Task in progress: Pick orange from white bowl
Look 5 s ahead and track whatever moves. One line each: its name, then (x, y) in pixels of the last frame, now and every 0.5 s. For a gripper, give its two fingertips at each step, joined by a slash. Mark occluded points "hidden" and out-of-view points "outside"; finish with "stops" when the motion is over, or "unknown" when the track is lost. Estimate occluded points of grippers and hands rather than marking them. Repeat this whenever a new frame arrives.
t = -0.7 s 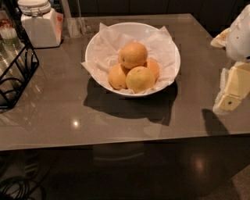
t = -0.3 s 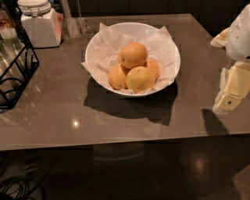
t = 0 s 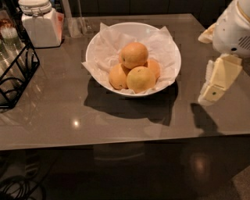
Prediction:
robot gripper: (204, 102)/(200, 39) (191, 93)/(189, 34) (175, 84)/(174, 32) (154, 76)/(156, 29) (133, 72)/(137, 31) (131, 72)/(136, 33) (127, 71)/(132, 36) (125, 67)/(129, 40) (124, 66)/(129, 42) stops

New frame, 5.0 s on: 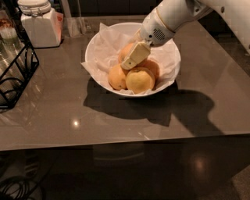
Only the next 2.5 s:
orange: (133, 56) (133, 56) (134, 56) (133, 49) (141, 55) (150, 63)
robot gripper: (124, 67)/(129, 43) (125, 67)/(129, 43) (125, 67)/(130, 43) (125, 64)/(128, 35) (134, 73)/(131, 39) (144, 83)/(136, 45)

